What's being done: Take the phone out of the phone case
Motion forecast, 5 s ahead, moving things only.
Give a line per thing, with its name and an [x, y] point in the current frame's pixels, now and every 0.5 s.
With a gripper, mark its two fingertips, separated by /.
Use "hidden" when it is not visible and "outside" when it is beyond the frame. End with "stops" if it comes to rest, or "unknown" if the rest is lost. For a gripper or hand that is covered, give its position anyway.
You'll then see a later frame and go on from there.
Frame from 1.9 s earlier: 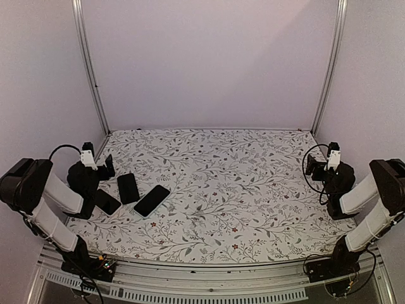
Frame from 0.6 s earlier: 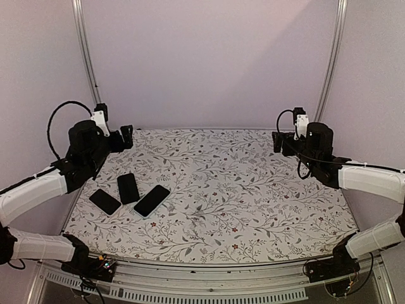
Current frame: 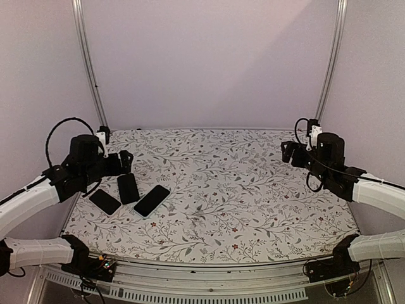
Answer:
black phone in pale blue case: [152, 201] [152, 201] [152, 201] [153, 201] [159, 201] [169, 200] [174, 200] [181, 197] [189, 195] [199, 196] [204, 195]
robot's left gripper: [110, 159]/[133, 156] [131, 188]/[153, 189] [137, 198]/[159, 200] [135, 206]/[157, 207] [143, 206]/[165, 210] [154, 202]/[176, 209] [163, 201]/[181, 210] [171, 198]/[187, 205] [180, 196]/[196, 201] [191, 197]/[207, 200] [197, 198]/[212, 200]
robot's right gripper: [282, 144]/[305, 148] [269, 163]/[290, 169] [267, 168]/[288, 175] [269, 169]/[290, 176] [269, 168]/[290, 175] [266, 170]/[287, 177] [263, 174]/[282, 179] [251, 181]/[269, 186] [239, 178]/[256, 186] [224, 179]/[239, 188] [213, 180]/[225, 189]

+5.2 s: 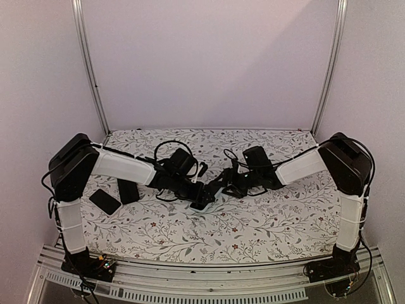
black phone in pale blue case: [206, 195] [206, 194] [207, 193] [213, 180] [214, 173] [213, 171] [214, 170] [207, 153] [205, 146] [203, 141] [201, 136]
robot's left gripper: [199, 198]/[214, 200] [199, 197]/[214, 199] [197, 188]/[213, 191] [196, 175]/[205, 172] [207, 172]/[208, 166] [212, 169]/[212, 168] [210, 168]/[210, 167] [202, 151]/[202, 150] [200, 143]/[200, 142] [199, 140]/[198, 138] [197, 137]/[196, 135]
robot's right gripper: [213, 183]/[223, 191] [215, 183]/[216, 184] [216, 180]/[217, 181] [222, 163]/[223, 165] [219, 156]/[219, 157] [219, 153]/[219, 156] [219, 147]/[224, 155] [218, 158]/[222, 164] [220, 156]/[221, 159] [217, 155]/[217, 157] [215, 149]/[215, 150]

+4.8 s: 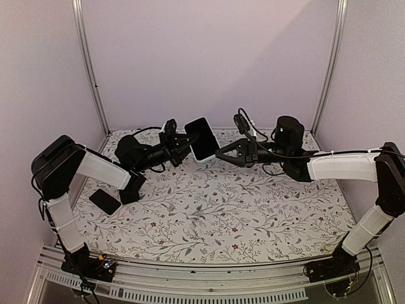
black phone in pale blue case: [202, 139] [200, 132] [199, 125] [202, 124] [205, 124] [206, 128] [207, 130] [208, 126] [208, 126] [207, 123] [207, 107]
robot's left gripper: [198, 139]/[198, 137] [196, 133]/[195, 131] [196, 126]/[195, 124] [199, 122]/[198, 120] [202, 128]/[201, 126] [203, 131]/[202, 129] [203, 128]/[202, 127] [204, 125]/[203, 123] [204, 125]/[203, 123] [204, 124]/[203, 122] [203, 109]/[202, 108]
robot's right gripper: [217, 154]/[217, 155] [214, 144]/[213, 145] [213, 138]/[213, 138] [216, 132]/[215, 132] [215, 139]/[212, 140] [218, 138]/[215, 140] [217, 138]/[216, 139] [218, 135]/[216, 135] [221, 132]/[219, 133] [222, 132]/[221, 134] [220, 116]/[219, 117]

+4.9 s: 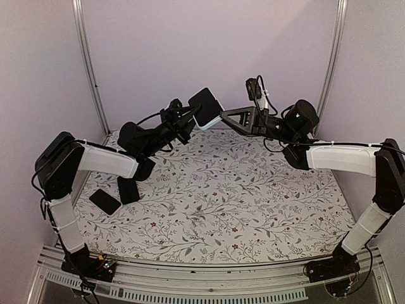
black phone in pale blue case: [206, 108] [209, 104] [209, 108] [209, 114] [206, 109] [204, 103] [204, 106] [200, 121] [197, 126] [196, 122] [196, 122]
robot's left gripper: [203, 110]/[202, 108] [206, 104]/[204, 102] [206, 109]/[204, 107] [205, 114]/[204, 113] [203, 110]/[202, 108] [201, 103]/[200, 102] [202, 104]/[200, 103] [191, 118]/[190, 117] [193, 124]/[192, 123] [191, 120]/[190, 119] [191, 120]/[190, 118]
robot's right gripper: [220, 117]/[219, 118] [223, 110]/[221, 111] [223, 116]/[219, 117] [222, 123]/[220, 124] [221, 121]/[219, 121] [219, 115]/[218, 115] [217, 123]/[217, 124] [226, 123]/[229, 127] [217, 134]/[222, 135] [216, 142]/[221, 144] [215, 141]/[220, 143]

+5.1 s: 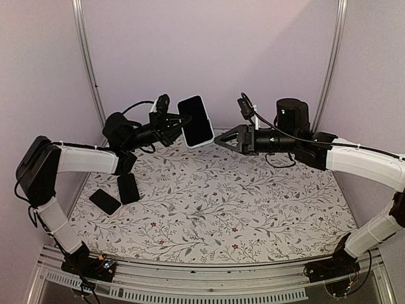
robot's right gripper: [215, 142]/[220, 144] [214, 142]/[219, 144] [213, 142]/[218, 144] [213, 142]/[218, 144] [213, 140]/[218, 142] [212, 141]/[217, 144] [212, 142]/[216, 145] [213, 150]/[217, 153] [217, 177]/[223, 181] [225, 150]/[228, 152] [223, 140]/[223, 139]

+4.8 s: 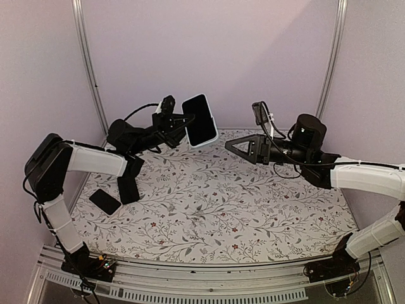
black phone in pale blue case: [200, 121] [202, 122] [203, 120] [204, 119] [206, 118] [207, 113] [205, 112] [202, 111] [204, 120] [207, 126] [208, 123]
robot's left gripper: [195, 119]/[194, 118] [198, 121]/[197, 120] [200, 119]/[198, 117] [200, 119]/[199, 117] [203, 118]/[202, 116] [206, 113]/[205, 111] [202, 113]/[201, 111] [200, 110]/[199, 108] [197, 112]/[192, 106] [195, 114]/[193, 111] [193, 117]/[192, 116]
robot's right gripper: [226, 146]/[227, 145] [216, 139]/[216, 137] [216, 137]/[216, 137] [216, 137]/[216, 137] [216, 134]/[216, 134] [216, 125]/[216, 124] [213, 129]/[213, 128] [211, 119]/[212, 119] [214, 129]/[214, 130] [220, 133]/[220, 133] [220, 125]/[222, 130]

